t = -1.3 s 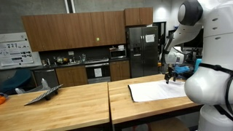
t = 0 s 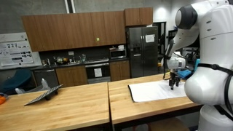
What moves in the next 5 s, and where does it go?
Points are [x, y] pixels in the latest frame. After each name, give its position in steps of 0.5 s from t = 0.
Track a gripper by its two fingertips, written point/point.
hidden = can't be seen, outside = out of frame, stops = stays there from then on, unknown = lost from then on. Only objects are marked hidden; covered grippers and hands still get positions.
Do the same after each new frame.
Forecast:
gripper: [177, 86]/[172, 90] [180, 86]/[176, 89] [178, 85]/[177, 87] [176, 85]/[176, 85] [178, 81]/[178, 81] [180, 80]/[180, 80] [181, 81]/[181, 81] [182, 82]/[182, 82] [181, 80]/[181, 80] [179, 75]/[179, 75] [175, 70]/[175, 71]

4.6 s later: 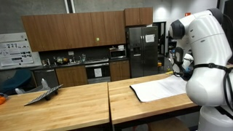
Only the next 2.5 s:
gripper: [179, 74]/[179, 74] [175, 70]/[174, 72] [174, 70]/[173, 73] [163, 69]/[158, 73] [146, 69]/[140, 71] [138, 70]/[131, 71]

